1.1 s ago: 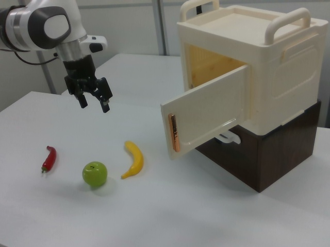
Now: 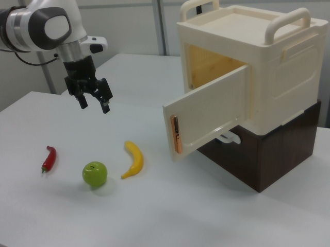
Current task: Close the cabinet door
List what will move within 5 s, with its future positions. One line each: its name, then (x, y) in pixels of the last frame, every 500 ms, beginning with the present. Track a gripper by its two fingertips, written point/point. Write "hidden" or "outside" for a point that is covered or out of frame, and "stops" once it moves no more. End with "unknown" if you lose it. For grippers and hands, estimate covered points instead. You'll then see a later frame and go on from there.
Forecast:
cream cabinet door with copper handle: (207, 113) (208, 113) (208, 113) (208, 113) (208, 113) (208, 114) (208, 114) (208, 113) (206, 107) (213, 90) (218, 79)
gripper: (106, 112)/(86, 108) (107, 113)/(86, 108) (105, 115)/(95, 113) (105, 114)/(105, 114) (128, 95)/(128, 95) (158, 81)/(158, 81) (189, 82)/(189, 82) (207, 96)/(207, 96) (209, 96)/(209, 96) (214, 82)/(214, 81) (220, 76)/(220, 76)

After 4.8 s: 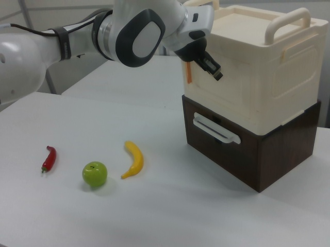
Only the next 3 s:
gripper: (220, 77)/(220, 77) (207, 79)/(206, 79) (147, 89)/(147, 89) (106, 94)/(106, 94) (91, 104)/(90, 104) (101, 105)/(85, 104) (108, 103)/(85, 102)

